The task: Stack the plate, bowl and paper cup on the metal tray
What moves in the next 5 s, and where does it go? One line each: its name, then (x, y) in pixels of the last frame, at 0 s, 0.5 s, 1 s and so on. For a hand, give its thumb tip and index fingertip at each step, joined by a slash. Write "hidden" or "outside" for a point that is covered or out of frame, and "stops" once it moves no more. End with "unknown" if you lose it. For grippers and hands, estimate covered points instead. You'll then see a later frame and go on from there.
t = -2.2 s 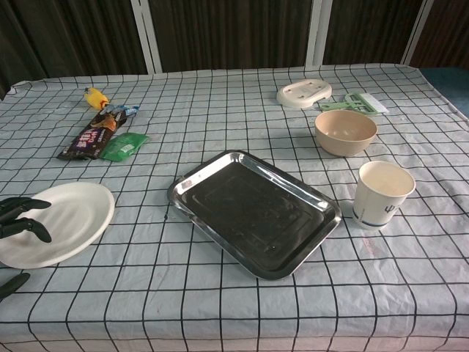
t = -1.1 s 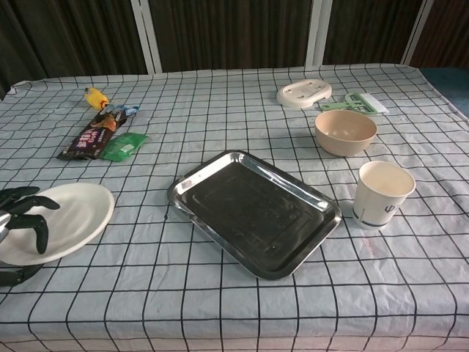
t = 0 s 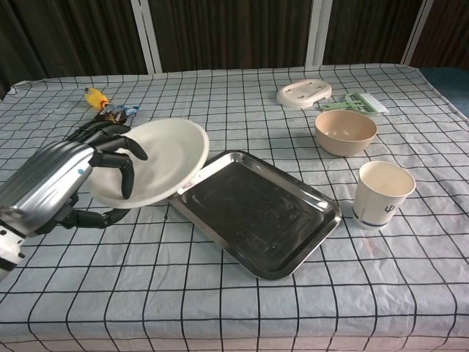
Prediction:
white paper plate: (148, 164) (225, 172) (232, 186) (227, 199) (227, 203) (228, 199) (228, 198) (222, 201) (210, 204) stops
left robot hand: (130, 208)/(126, 197) (204, 210)/(203, 200) (210, 222)/(217, 198) (212, 231)/(238, 153) (212, 234)/(238, 159) (203, 222)/(236, 161) (200, 218)/(238, 161) (195, 218)/(236, 168) (189, 219)/(225, 171) (170, 208)/(212, 161) (141, 191)/(187, 142)

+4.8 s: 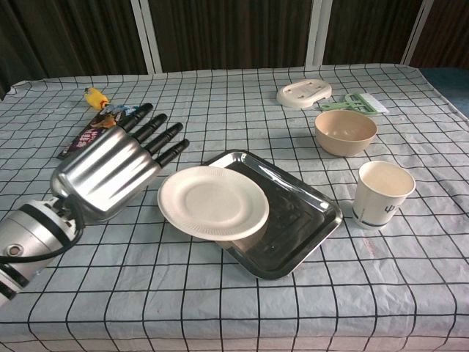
white paper plate: (213, 203) (213, 203) (213, 203) (213, 203) (213, 203) (213, 203) (213, 203) (213, 203) (219, 204) (235, 206) (238, 207)
beige bowl: (345, 133) (345, 133) (345, 133) (345, 133) (345, 133) (347, 132) (333, 118) (267, 122) (208, 160) (217, 179) (228, 182)
right robot hand: outside outside (389, 79)/(379, 48) (378, 111)/(364, 84) (368, 143)/(356, 122) (362, 150)/(357, 137) (341, 136)/(338, 123) (278, 142)/(276, 127) (224, 181)/(219, 167) (235, 201)/(230, 189) (249, 207)/(245, 195)

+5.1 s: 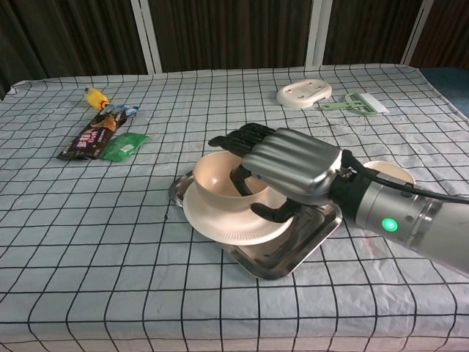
white paper cup: (381, 195) (381, 195) (381, 195) (381, 195) (381, 195) (384, 194) (379, 173) (326, 136) (275, 140) (243, 173) (246, 180)
right robot hand: (252, 207)/(248, 196) (264, 203)/(244, 179) (316, 178)/(273, 132) (385, 168)/(346, 125) (409, 202)/(382, 175) (406, 204)/(394, 190) (398, 176)/(390, 161) (345, 136)/(337, 120) (292, 142)/(282, 125) (258, 176)/(246, 159) (271, 198)/(258, 185)

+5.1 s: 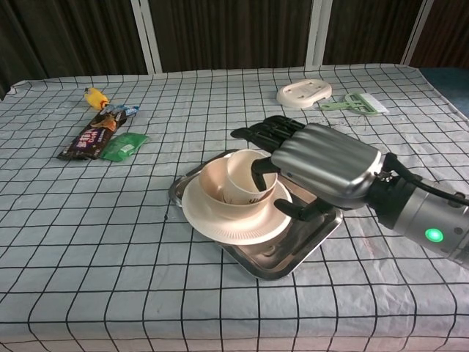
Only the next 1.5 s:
white paper cup: (248, 180) (237, 177) stops
right robot hand: (276, 202)/(262, 189) (288, 194)/(256, 158) (339, 180)/(290, 109) outside

